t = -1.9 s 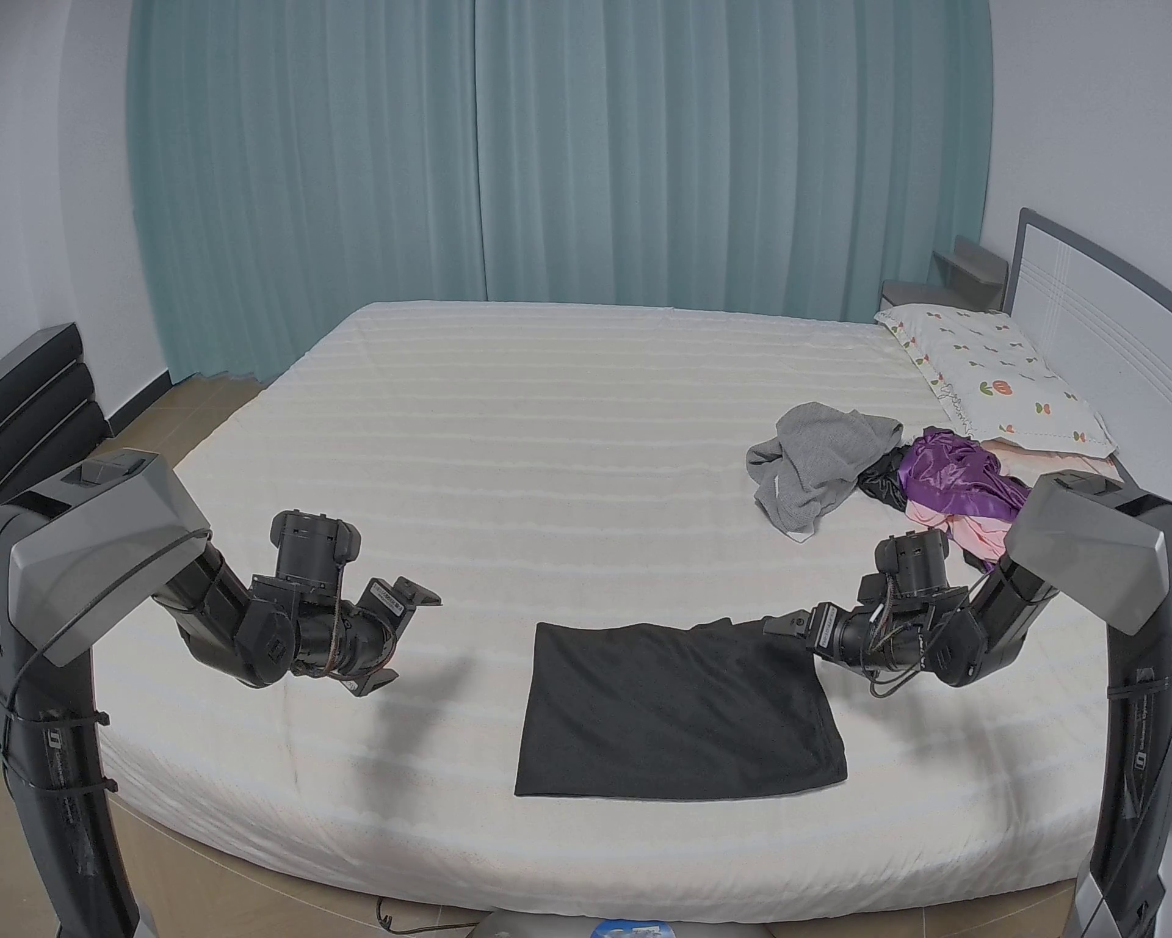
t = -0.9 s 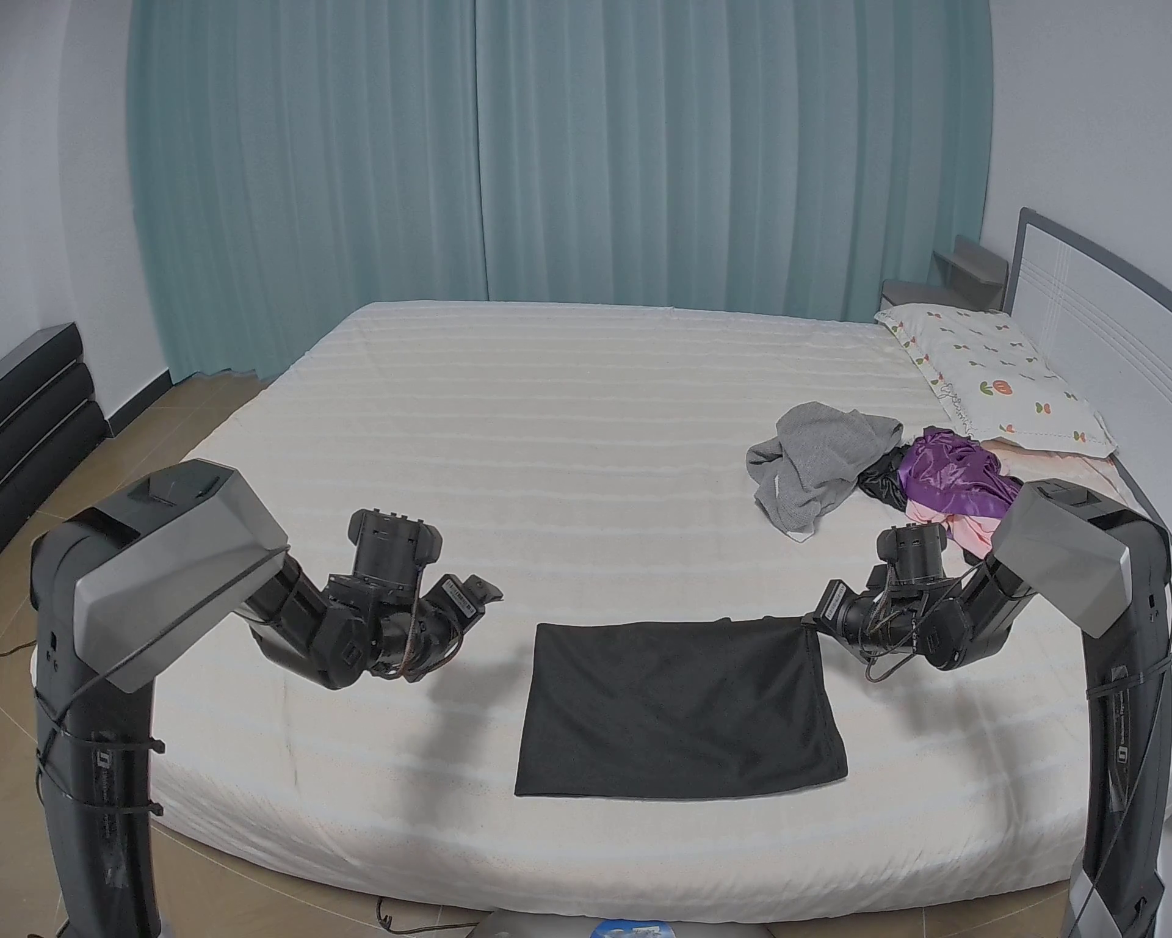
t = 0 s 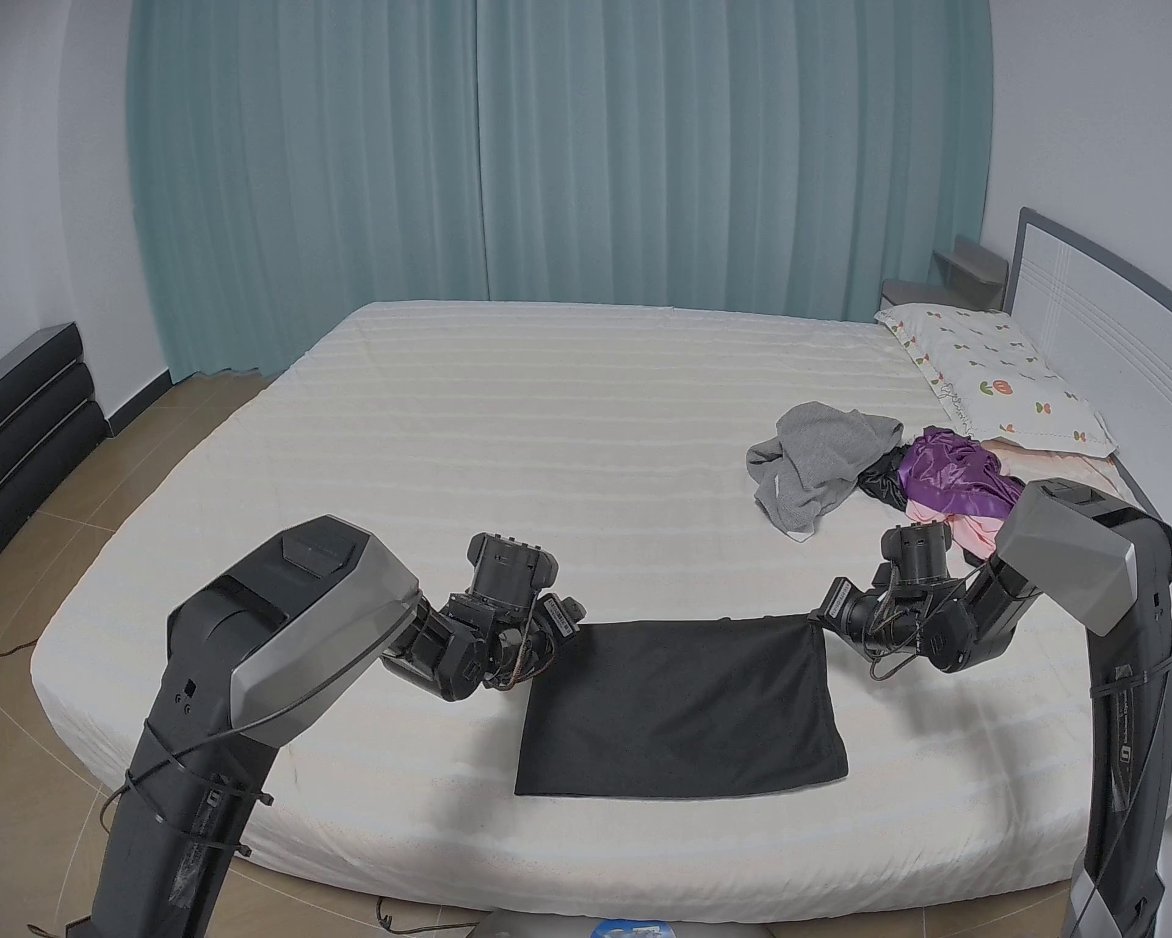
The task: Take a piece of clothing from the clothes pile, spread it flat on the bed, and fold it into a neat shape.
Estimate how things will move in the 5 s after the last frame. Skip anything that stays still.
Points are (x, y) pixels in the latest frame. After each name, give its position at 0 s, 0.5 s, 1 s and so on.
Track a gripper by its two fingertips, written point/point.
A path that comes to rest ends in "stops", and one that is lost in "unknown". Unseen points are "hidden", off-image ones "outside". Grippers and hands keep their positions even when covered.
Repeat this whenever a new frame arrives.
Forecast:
robot's left gripper: (516, 652)/(576, 612) (539, 621)/(543, 619) (534, 623)/(537, 621) (532, 626)/(535, 624) (510, 642)/(554, 608) (490, 666)/(546, 613) (490, 678)/(553, 633) (521, 686)/(591, 651) (510, 693)/(584, 667) (530, 689)/(582, 670) (546, 683)/(551, 681)
robot's right gripper: (812, 618)/(815, 620) (817, 618)/(819, 620) (815, 612)/(818, 614) (797, 591)/(838, 626) (822, 610)/(863, 658) (855, 629)/(883, 690) (861, 631)/(882, 695) (848, 651)/(872, 712) stops

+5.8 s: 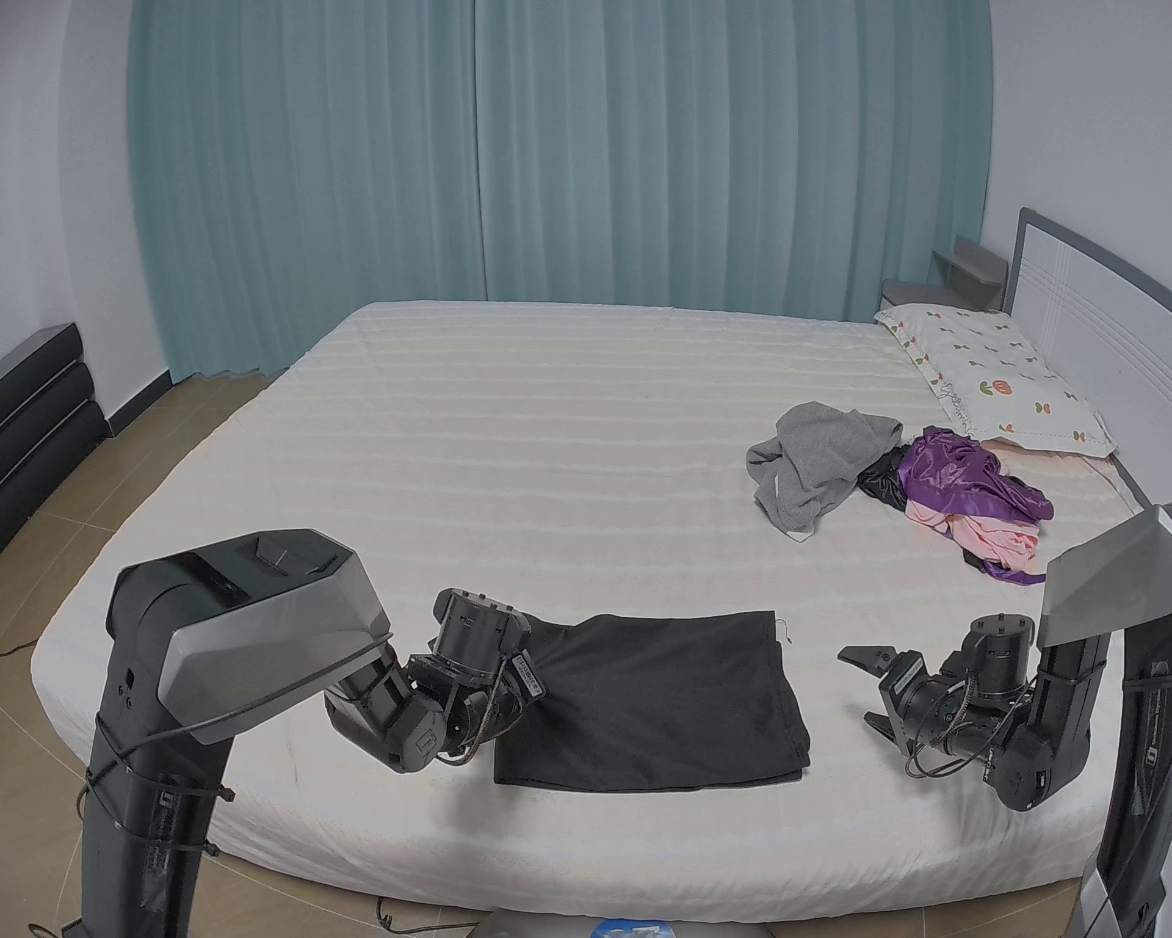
black folded garment: (648, 703) (648, 703) (643, 703) (621, 702) (582, 700) (569, 698) stops
robot's left gripper: (510, 685)/(515, 682) (510, 683)/(515, 681) (502, 681)/(507, 679) (480, 672)/(485, 669) (444, 673)/(448, 670) (431, 666)/(435, 663) (428, 666)/(433, 663) (406, 690)/(452, 656) (385, 700)/(444, 649) (343, 671)/(400, 613) (226, 582)/(289, 514)
robot's right gripper: (843, 655)/(868, 716) (843, 655)/(868, 715) (843, 655)/(868, 716) (842, 655)/(868, 715) (842, 656)/(868, 716) (843, 657)/(868, 717) (842, 657)/(868, 717) (843, 657)/(868, 717) (842, 658)/(868, 718) (853, 638)/(881, 696) (941, 571)/(978, 611)

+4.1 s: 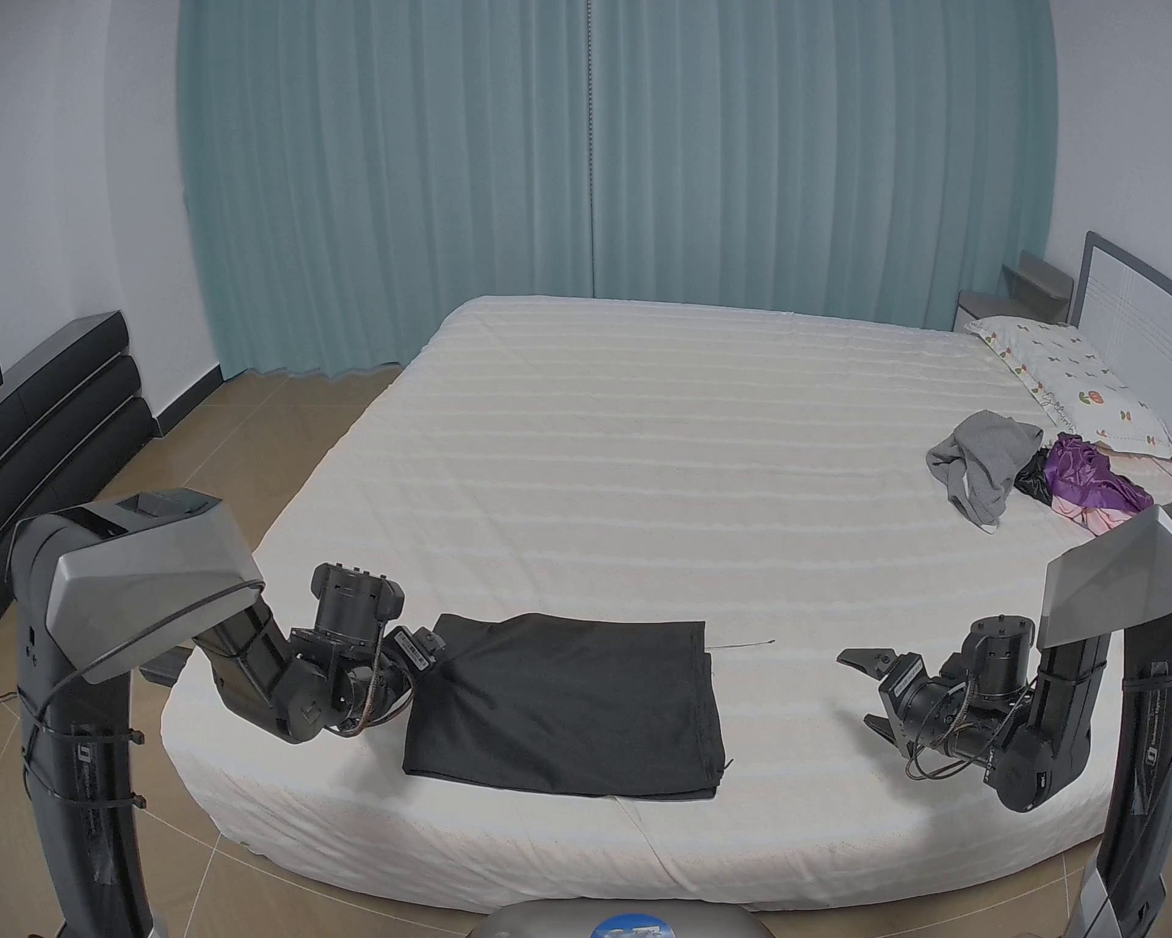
robot's left gripper: (380, 698)/(438, 646) (330, 655)/(386, 594) (195, 573)/(259, 506) (61, 569)/(119, 510) outside outside outside outside outside/(20, 713) (83, 781)/(166, 835) (59, 774)/(140, 825)
robot's right gripper: (842, 658)/(868, 718) (863, 622)/(892, 680) (965, 569)/(1002, 604) (1045, 668)/(1083, 666) (1130, 770)/outside outside (1149, 767)/outside (1128, 786)/outside (1104, 788)/(1171, 728) (1103, 786)/(1164, 747) (1098, 790)/(1162, 746)

